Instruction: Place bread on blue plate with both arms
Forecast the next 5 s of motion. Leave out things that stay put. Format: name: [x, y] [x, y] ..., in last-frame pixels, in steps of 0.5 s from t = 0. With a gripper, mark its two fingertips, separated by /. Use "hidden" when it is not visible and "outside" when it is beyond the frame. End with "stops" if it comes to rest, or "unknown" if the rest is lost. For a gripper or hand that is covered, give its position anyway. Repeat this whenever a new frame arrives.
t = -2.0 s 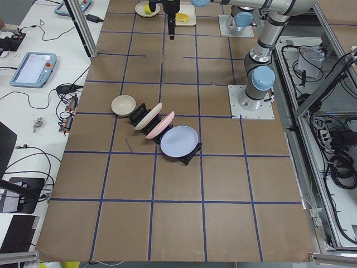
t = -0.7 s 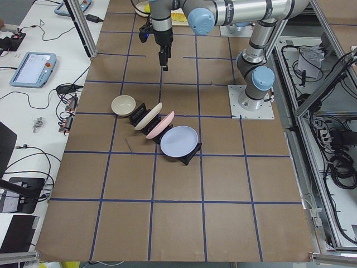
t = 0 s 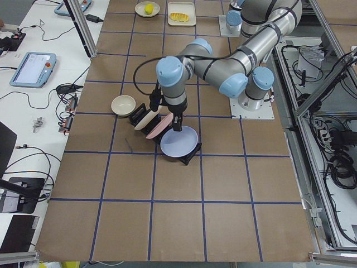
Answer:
blue plate: [179, 141] [179, 141] [179, 141] [179, 141] [179, 141] [179, 136] [179, 122] [179, 98] [178, 76] [168, 64] [169, 59]
yellow bread: [179, 17] [179, 17] [179, 17] [179, 17] [179, 17] [179, 17] [179, 17] [179, 16] [178, 13] [175, 4] hidden
robot's left gripper: [180, 128]/[182, 111] [178, 161]/[179, 142] [172, 159]/[173, 142] [170, 159]/[171, 143] [170, 157]/[171, 147] [169, 153]/[169, 152] [176, 140]/[176, 139] [182, 117]/[182, 115] [170, 91]/[170, 89] [164, 76]/[164, 75] [167, 72]/[167, 71]
robot's right gripper: outside [174, 0]/outside [174, 8]/[177, 2] [174, 14]/[177, 8] [177, 18]/[180, 11] [179, 19]/[182, 13] [180, 19]/[182, 14] [180, 18]/[180, 16] [179, 14]/[179, 13] [175, 5]/[176, 4] outside

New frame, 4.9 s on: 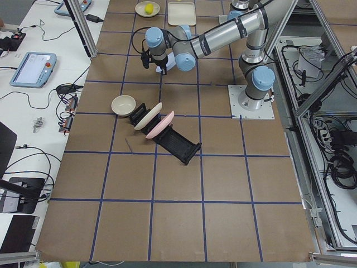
blue plate: [169, 61] [168, 53] [169, 53] [170, 57] stops
yellow bread: hidden hidden hidden hidden hidden hidden [165, 47] [168, 51] [169, 52] stops
robot's left gripper: [166, 72]/[166, 71] [167, 61]/[166, 61] [166, 59]/[165, 57] [164, 71]/[162, 61] [166, 76]/[164, 66] [168, 68]/[166, 60] [163, 51]/[161, 41] stops
robot's right gripper: outside outside outside [168, 2]/[168, 1] [168, 15]/[168, 14] [168, 36]/[168, 35] [167, 50]/[166, 49] [169, 52]/[169, 52] [170, 53]/[169, 51] [171, 54]/[167, 47] [168, 38]/[164, 29]

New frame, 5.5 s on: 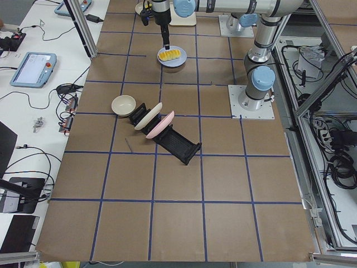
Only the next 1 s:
robot's right gripper: [163, 1]/outside outside outside

